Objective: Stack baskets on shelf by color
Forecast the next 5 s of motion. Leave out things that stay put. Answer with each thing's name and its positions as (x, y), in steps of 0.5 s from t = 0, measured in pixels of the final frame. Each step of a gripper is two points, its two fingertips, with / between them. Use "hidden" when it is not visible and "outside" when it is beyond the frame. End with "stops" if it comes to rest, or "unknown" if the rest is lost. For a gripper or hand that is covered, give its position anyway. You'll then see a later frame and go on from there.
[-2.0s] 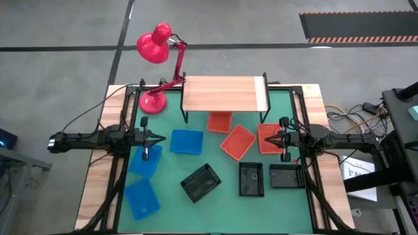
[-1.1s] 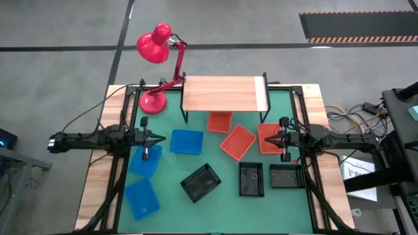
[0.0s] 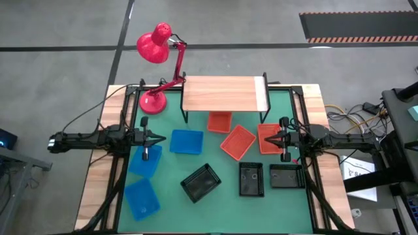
robot's left gripper: (166, 139)/(166, 139) (166, 139)/(166, 139) (166, 139)/(166, 139) (166, 139)/(166, 139) (166, 139)/(166, 139) (165, 137)/(165, 137) (155, 126)/(155, 126) (146, 120)/(146, 120) (144, 120)/(144, 120) (147, 121)/(147, 121) (158, 128)/(158, 128)
robot's right gripper: (263, 141)/(263, 141) (263, 141)/(263, 141) (263, 141)/(263, 141) (263, 141)/(263, 141) (263, 141)/(263, 141) (264, 140)/(264, 140) (263, 137)/(263, 137) (265, 131)/(265, 131) (258, 136)/(258, 136) (248, 143)/(248, 143) (231, 160)/(231, 160)

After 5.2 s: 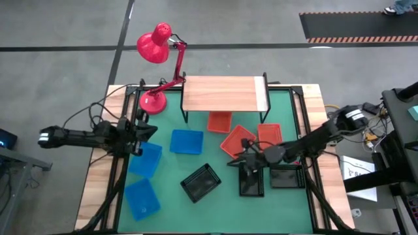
red plastic basket: (238, 142) (238, 142) (238, 142) (238, 142) (238, 142) (238, 142) (236, 141) (232, 146) (222, 150) (215, 138) (214, 115)
robot's left gripper: (160, 129)/(160, 129) (156, 127)/(156, 127) (145, 122)/(145, 122) (135, 119)/(135, 119) (138, 121)/(138, 121) stops
robot's right gripper: (226, 165)/(226, 165) (221, 170)/(221, 170) (224, 169)/(224, 168) (222, 164)/(222, 157) (230, 162)/(231, 154) (229, 158)/(231, 150) (228, 156)/(228, 154) (228, 160)/(229, 159) (225, 171)/(225, 171) (214, 155)/(214, 155) (212, 122)/(212, 122)

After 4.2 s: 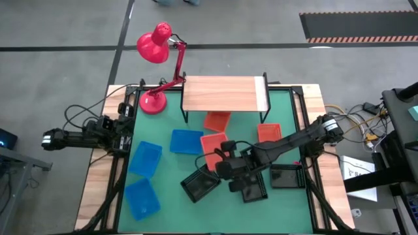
red plastic basket: (216, 151) (214, 129) (213, 106) (211, 90) (206, 89) (206, 90) (205, 90) (205, 91) (203, 91) (199, 90) (197, 90)
robot's right gripper: (220, 168)/(220, 168) (212, 142)/(211, 142) (213, 114)/(213, 114) (209, 105)/(209, 105) (206, 103)/(206, 103) (205, 103)/(206, 101) (208, 101)/(209, 95) (223, 88)/(223, 88) (215, 91)/(215, 91) (210, 90)/(210, 90) (215, 91)/(215, 91)

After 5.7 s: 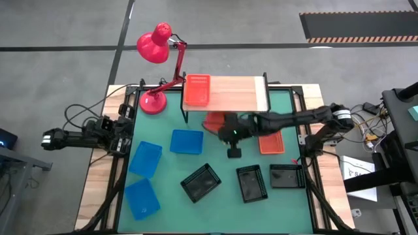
robot's left gripper: (137, 124)/(137, 124) (147, 126)/(147, 126) (156, 128)/(156, 128) (157, 125)/(157, 126) (159, 123)/(159, 123) (158, 123)/(158, 123) (159, 123)/(159, 123) (161, 124)/(161, 124) (169, 127)/(169, 127) (189, 138)/(189, 138) (202, 157)/(202, 157)
robot's right gripper: (218, 138)/(218, 138) (217, 153)/(217, 153) (220, 165)/(220, 165) (224, 174)/(224, 174) (227, 183)/(227, 183) (228, 182)/(228, 182) (233, 177)/(233, 177) (233, 172)/(233, 172) (233, 172)/(233, 166) stops

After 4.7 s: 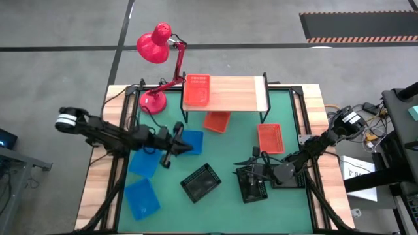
blue plastic basket: (187, 142) (187, 142) (187, 142) (187, 142) (187, 142) (187, 142) (188, 143) (192, 144) (202, 146) (225, 120) (231, 96)
robot's left gripper: (193, 149)/(193, 149) (200, 157)/(200, 157) (197, 146)/(197, 146) (196, 135)/(196, 135) (191, 131)/(191, 131) (188, 129)/(188, 129) stops
robot's right gripper: (233, 172)/(233, 165) (231, 170)/(232, 163) (222, 163)/(222, 156) (211, 147)/(210, 140) (204, 144)/(201, 139) (202, 147)/(199, 143) (200, 149)/(199, 148) (199, 156)/(199, 156) (210, 163)/(210, 163) (227, 135)/(227, 135) (228, 107)/(228, 107)

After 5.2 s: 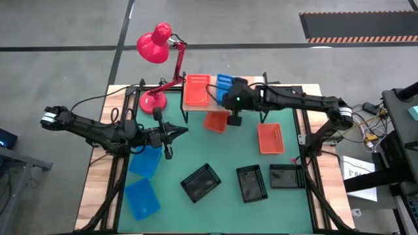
robot's right gripper: (224, 101)/(224, 101) (221, 101)/(221, 101) (220, 101)/(221, 99) (223, 97)/(224, 92) (241, 94)/(241, 94) (237, 124)/(237, 124) (218, 153)/(218, 153) (217, 155)/(218, 154) (217, 147)/(219, 140) (215, 141)/(217, 134) (215, 171)/(212, 163)

